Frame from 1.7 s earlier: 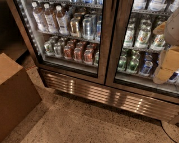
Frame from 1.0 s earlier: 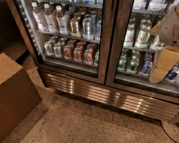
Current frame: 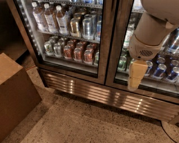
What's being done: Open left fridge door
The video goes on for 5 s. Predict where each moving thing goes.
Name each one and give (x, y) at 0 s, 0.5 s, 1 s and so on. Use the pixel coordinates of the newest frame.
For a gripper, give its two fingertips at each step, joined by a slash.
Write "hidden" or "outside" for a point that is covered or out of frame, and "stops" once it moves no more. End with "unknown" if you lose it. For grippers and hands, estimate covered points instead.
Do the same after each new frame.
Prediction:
robot gripper with yellow fingers: (129, 48)/(132, 89) (126, 50)/(135, 89) (125, 51)/(134, 90) (125, 51)/(132, 91) (126, 51)/(130, 93) (126, 51)/(127, 94) (116, 54)/(118, 100) (106, 57)/(110, 104) (106, 58)/(112, 104) (109, 60)/(116, 105) (107, 61)/(117, 105)

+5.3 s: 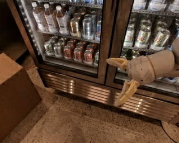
robot gripper with yellow fingers: (107, 61)/(117, 105) (109, 56)/(119, 107) (108, 53)/(118, 108) (105, 55)/(118, 108) (103, 56)/(117, 108) (102, 57)/(116, 109) (105, 57)/(114, 111) (106, 58)/(111, 114) (107, 58)/(110, 113) (106, 57)/(110, 112) (106, 57)/(110, 110)

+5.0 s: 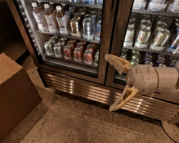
steel-framed glass fridge door: (67, 36) (66, 37) (61, 40) (61, 42) (61, 44) (61, 44) (61, 44) (61, 45) (61, 47) (49, 51) (45, 53)
robot gripper with yellow fingers: (106, 57)/(110, 110) (104, 51)/(109, 114) (103, 51)/(108, 113) (103, 51)/(108, 113) (103, 51)/(108, 113) (104, 34)/(107, 108) (102, 29)/(104, 105) (100, 32)/(103, 105) (100, 35)/(103, 105) (100, 35)/(103, 105) (94, 37)/(96, 104)

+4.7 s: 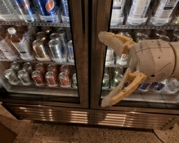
robot gripper with yellow fingers: (99, 35)/(103, 105) (91, 38)/(93, 104) (83, 41)/(83, 103) (82, 40)/(81, 102) (82, 40)/(79, 102) (81, 39)/(78, 102) (81, 37)/(77, 97) (83, 29)/(74, 81) (84, 29)/(73, 76) (85, 28)/(73, 73) (86, 21)/(70, 60)

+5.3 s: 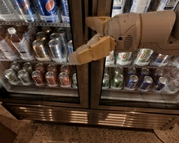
steel-framed glass fridge door: (45, 53) (45, 53) (49, 51) (55, 49) (57, 49) (57, 49) (57, 49) (56, 48) (53, 48) (47, 49) (34, 54)
robot gripper with yellow fingers: (86, 21)/(70, 60) (86, 27)/(72, 63) (92, 29)/(72, 64) (100, 29)/(71, 62) (103, 29)/(70, 57) (103, 29)/(73, 47) (103, 29)/(76, 41) (98, 31)/(77, 40) (84, 35)/(75, 41) (75, 38)/(74, 42) (74, 39)/(72, 42)

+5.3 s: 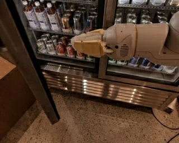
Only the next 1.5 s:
steel-framed glass fridge door: (25, 58) (18, 70) (14, 71) (12, 59)
robot gripper with yellow fingers: (73, 39)/(72, 42) (73, 39)/(72, 42) (73, 39)/(72, 42) (77, 34)/(67, 50)

